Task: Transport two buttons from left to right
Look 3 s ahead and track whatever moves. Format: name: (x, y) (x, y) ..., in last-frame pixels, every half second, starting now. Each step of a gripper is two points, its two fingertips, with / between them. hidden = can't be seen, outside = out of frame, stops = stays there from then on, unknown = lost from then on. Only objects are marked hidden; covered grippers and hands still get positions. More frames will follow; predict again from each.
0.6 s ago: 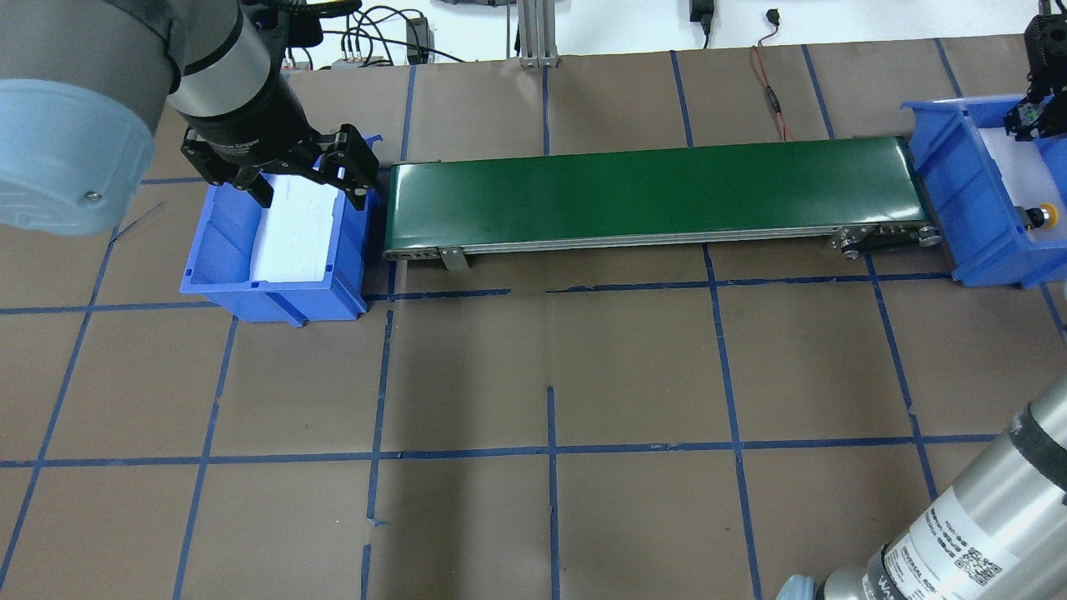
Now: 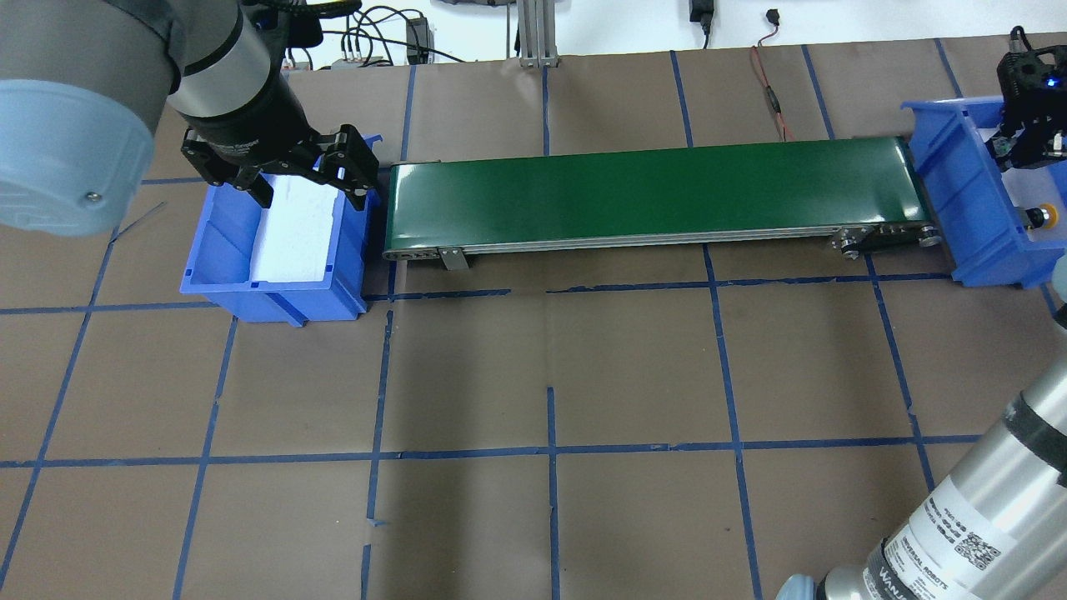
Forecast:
robot's right gripper: (1001, 167)/(996, 145) (997, 172)/(991, 145) (1006, 147)/(1006, 109) (887, 123)/(910, 83) (747, 181)/(803, 159) (731, 180)/(799, 175) (731, 175)/(800, 170)

